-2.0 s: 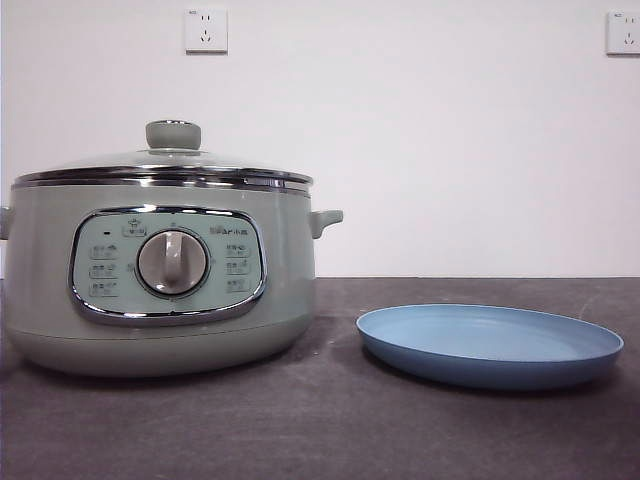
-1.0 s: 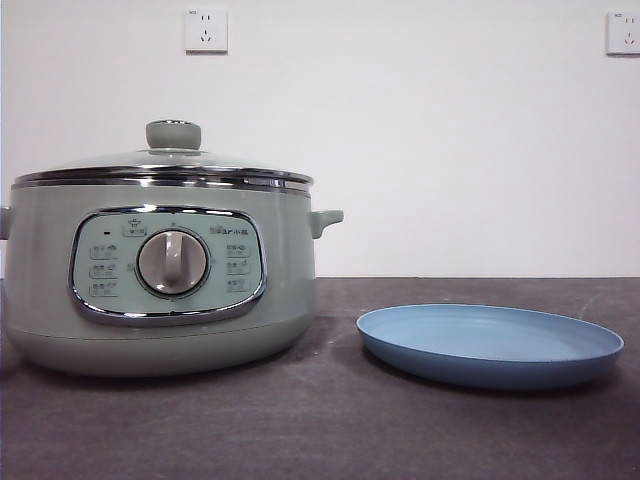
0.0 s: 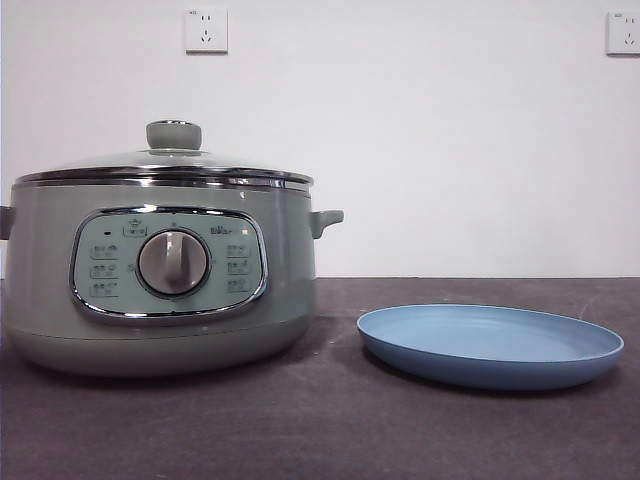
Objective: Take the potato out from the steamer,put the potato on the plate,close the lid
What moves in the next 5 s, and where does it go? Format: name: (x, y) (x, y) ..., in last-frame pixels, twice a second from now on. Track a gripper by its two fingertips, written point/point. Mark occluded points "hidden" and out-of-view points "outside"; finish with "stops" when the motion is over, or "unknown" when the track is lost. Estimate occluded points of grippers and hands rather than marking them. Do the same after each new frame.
glass steamer lid: (164, 159) (164, 159) (164, 159) (164, 159) (164, 159) (164, 159) (164, 159) (164, 159) (173, 135) (138, 31) (140, 2)
left gripper: outside outside outside outside (150, 96)/(221, 75) (144, 137)/(214, 128) (149, 135)/(204, 130) (152, 134)/(196, 132) (161, 99)/(203, 99) outside outside

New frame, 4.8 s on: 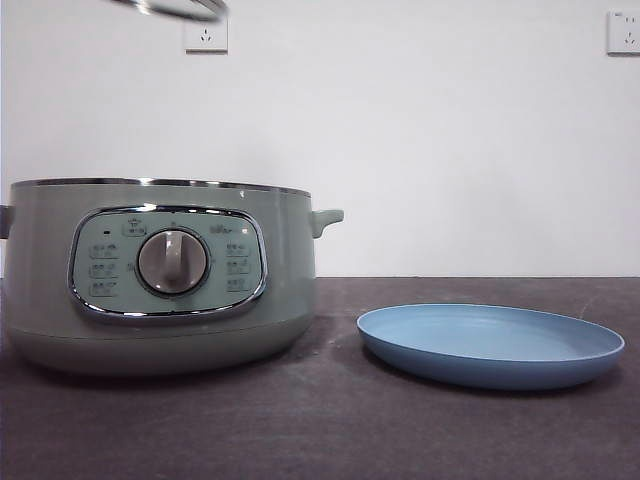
glass steamer lid: (140, 2) hidden hidden hidden hidden hidden hidden hidden hidden (165, 5) (160, 69)
brown potato: hidden hidden hidden hidden hidden (460, 12) (475, 200) (491, 317) (495, 320) (489, 321) (489, 321)
right gripper: outside outside outside (127, 249)/(196, 264) outside (436, 7)/(484, 4) (447, 199)/(499, 189) (452, 316)/(519, 306) (456, 184)/(547, 193) outside outside

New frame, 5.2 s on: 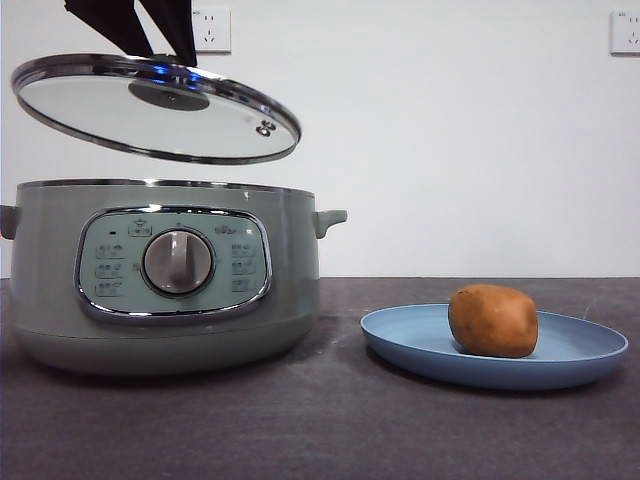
glass steamer lid: (157, 108) (161, 147) (162, 162) stops
left gripper: (150, 64)/(191, 67) (151, 116)/(192, 117) (132, 139)/(196, 134) outside outside outside outside outside outside outside outside

